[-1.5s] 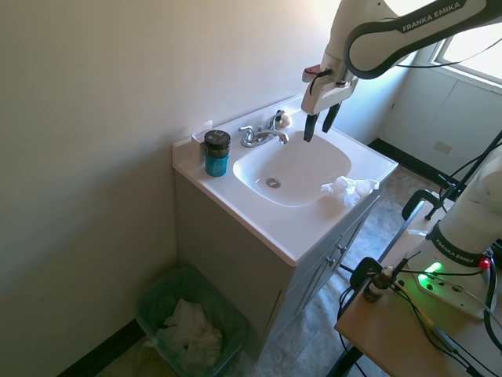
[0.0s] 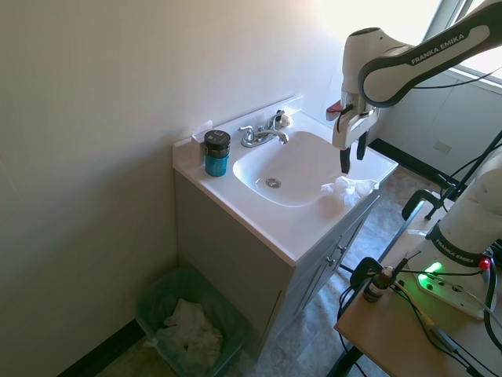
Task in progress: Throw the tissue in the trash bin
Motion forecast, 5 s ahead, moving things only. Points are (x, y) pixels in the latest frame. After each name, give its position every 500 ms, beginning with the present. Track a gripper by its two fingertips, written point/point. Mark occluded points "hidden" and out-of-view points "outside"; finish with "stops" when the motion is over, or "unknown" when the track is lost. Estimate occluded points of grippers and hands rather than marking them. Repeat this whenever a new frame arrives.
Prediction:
crumpled white tissue: (350, 190) (350, 190) (350, 190) (349, 187) (348, 184) (347, 179) (323, 161) (280, 164) (243, 197) (217, 221) (201, 238)
robot gripper: (345, 173)/(360, 159) (344, 185)/(358, 170) (342, 196)/(356, 181) (343, 192)/(353, 181) (344, 188)/(350, 181) (344, 182)/(347, 179) (319, 162)/(322, 159) (279, 167)/(283, 165) (239, 202)/(243, 200) (214, 228)/(217, 225) (197, 246)/(200, 243)

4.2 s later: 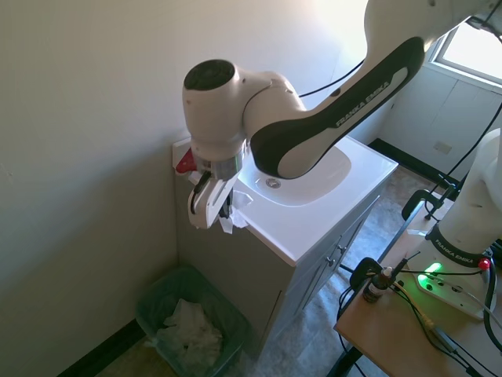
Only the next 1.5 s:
crumpled white tissue: (227, 210) (211, 228) (199, 255) (195, 299)
robot gripper: (224, 218)/(227, 214) (207, 235)/(210, 232) (195, 242)/(201, 235) (192, 232)/(204, 216)

